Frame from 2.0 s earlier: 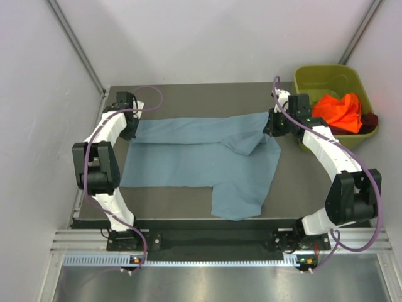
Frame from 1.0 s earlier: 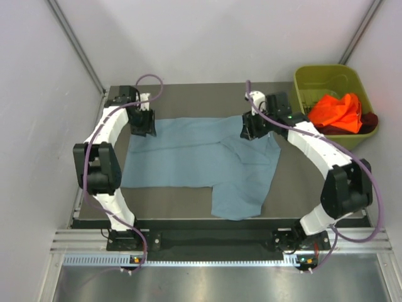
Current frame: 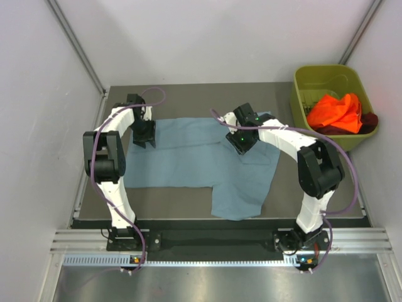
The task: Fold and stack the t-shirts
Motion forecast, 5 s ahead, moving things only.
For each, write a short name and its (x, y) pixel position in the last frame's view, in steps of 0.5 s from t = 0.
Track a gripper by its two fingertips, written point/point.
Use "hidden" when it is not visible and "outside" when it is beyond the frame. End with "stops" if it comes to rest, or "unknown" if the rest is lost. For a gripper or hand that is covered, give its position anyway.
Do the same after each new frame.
robot's right gripper: (240, 153)/(244, 148) (239, 155)/(244, 150) (240, 155)/(242, 153) (240, 148)/(240, 147) (246, 139)/(250, 135) (236, 137)/(239, 134) (233, 153)/(235, 150) (241, 148)/(244, 146) (241, 152)/(244, 148) (243, 149)/(243, 148) (236, 147)/(236, 147)

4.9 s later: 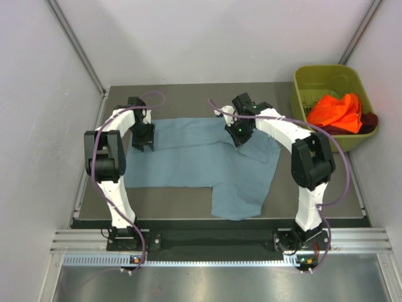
blue t-shirt: (207, 159) (207, 159) (207, 159) (207, 159) (207, 159) (207, 159) (207, 159) (207, 159) (207, 158) (206, 154) (206, 148)
robot's left gripper: (144, 151)/(153, 150) (144, 151)/(153, 150) (144, 151)/(153, 150) (144, 151)/(153, 150) (143, 151)/(152, 150) (142, 151)/(151, 150) (143, 151)/(152, 150) (142, 151)/(151, 150) (139, 145)/(149, 145) (138, 140)/(148, 140) (137, 127)/(148, 128)
robot's right gripper: (237, 146)/(237, 146) (230, 158)/(231, 157) (249, 152)/(253, 150) (264, 157)/(268, 156) (265, 159)/(269, 159) (265, 159)/(265, 159) (266, 163)/(266, 163) (262, 149)/(268, 149) (259, 141)/(265, 141) (258, 129)/(266, 130) (257, 120)/(266, 120)

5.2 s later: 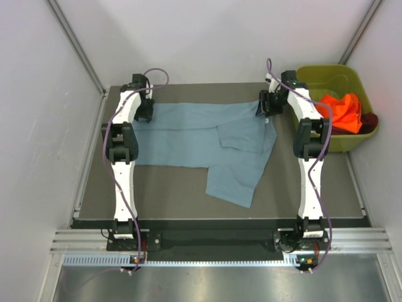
blue t-shirt: (205, 143) (205, 140) (205, 139) (206, 138) stops
robot's left gripper: (138, 121)/(148, 123) (139, 117)/(149, 118) (140, 116)/(151, 118) (140, 116)/(151, 118) (139, 115)/(156, 118) (130, 138)/(148, 138) (121, 148)/(139, 147) (118, 151)/(136, 148) (115, 150)/(132, 147) (112, 158)/(127, 151) (117, 167)/(129, 159)
robot's right gripper: (257, 116)/(267, 116) (258, 109)/(269, 108) (266, 106)/(267, 106) (266, 102)/(266, 102) (267, 95)/(282, 92) (250, 163)/(254, 153) (252, 199)/(253, 189) (246, 206)/(244, 197) (243, 202)/(242, 197) (243, 192)/(243, 192) (239, 181)/(239, 181)

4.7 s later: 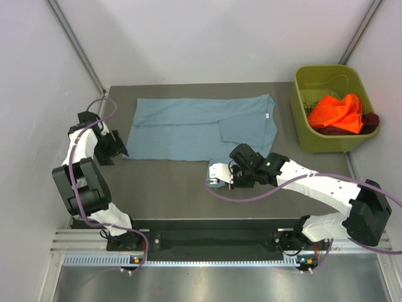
blue t-shirt: (205, 135) (205, 135) (205, 135) (205, 134) (205, 133) (204, 129) (203, 127) (206, 122) stops
robot's left gripper: (115, 164)/(128, 155) (114, 164)/(125, 156) (119, 158)/(126, 153) (126, 157)/(127, 157) (127, 155)/(127, 155) (123, 143)/(123, 143) (130, 138)/(130, 138) (132, 128)/(132, 128) (131, 120)/(131, 120) (135, 118)/(135, 118) (132, 119)/(133, 118)
robot's right gripper: (238, 181)/(238, 181) (239, 181)/(239, 181) (243, 177)/(243, 177) (244, 174)/(244, 174) (252, 159)/(252, 159) (256, 133)/(256, 133) (250, 106)/(250, 106) (254, 89)/(254, 89) (254, 88)/(254, 88) (254, 83)/(254, 83) (255, 91)/(255, 91)

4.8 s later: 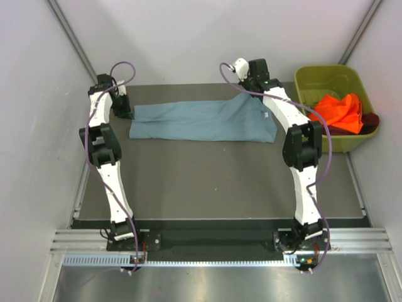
blue t-shirt: (207, 120) (207, 120) (207, 120) (207, 120) (207, 121) (208, 123) (210, 128) (214, 128) (217, 129) (220, 134) (222, 139)
robot's left gripper: (133, 119)/(133, 119) (127, 119)/(140, 116) (127, 131)/(142, 126) (123, 139)/(139, 135) (125, 140)/(136, 138) (134, 144)/(134, 144) (138, 156)/(138, 156) (147, 169)/(147, 169) (163, 170)/(163, 170) (191, 188)/(191, 188) (210, 199)/(210, 199)
robot's right gripper: (254, 88)/(254, 88) (255, 96)/(262, 90) (243, 91)/(260, 84) (252, 129)/(267, 131) (261, 137)/(268, 139) (269, 142)/(269, 142) (273, 137)/(273, 137) (273, 125)/(273, 125) (272, 114)/(272, 114) (269, 107)/(269, 107) (260, 98)/(260, 98)

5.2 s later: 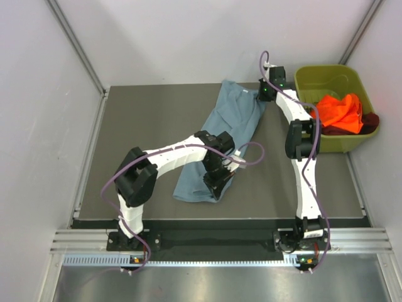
blue t-shirt: (222, 141) (227, 145) (230, 147) (232, 150) (232, 152) stops
robot's left gripper: (218, 200)/(218, 200) (227, 207)/(227, 207) (238, 204)/(238, 204) (245, 209)/(245, 209) (246, 213)/(246, 213) (249, 213)/(249, 213) (248, 205)/(253, 217) (238, 162)/(245, 178) (197, 99)/(208, 101) (205, 112)/(212, 111) (210, 116)/(216, 115)
robot's right gripper: (257, 99)/(257, 99) (264, 100)/(278, 100) (258, 104)/(272, 106) (245, 108)/(259, 109) (241, 117)/(255, 117) (234, 108)/(248, 109) (232, 104)/(246, 105) (256, 87)/(271, 90) (253, 122)/(267, 127) (256, 124)/(270, 128) (256, 130)/(270, 134)

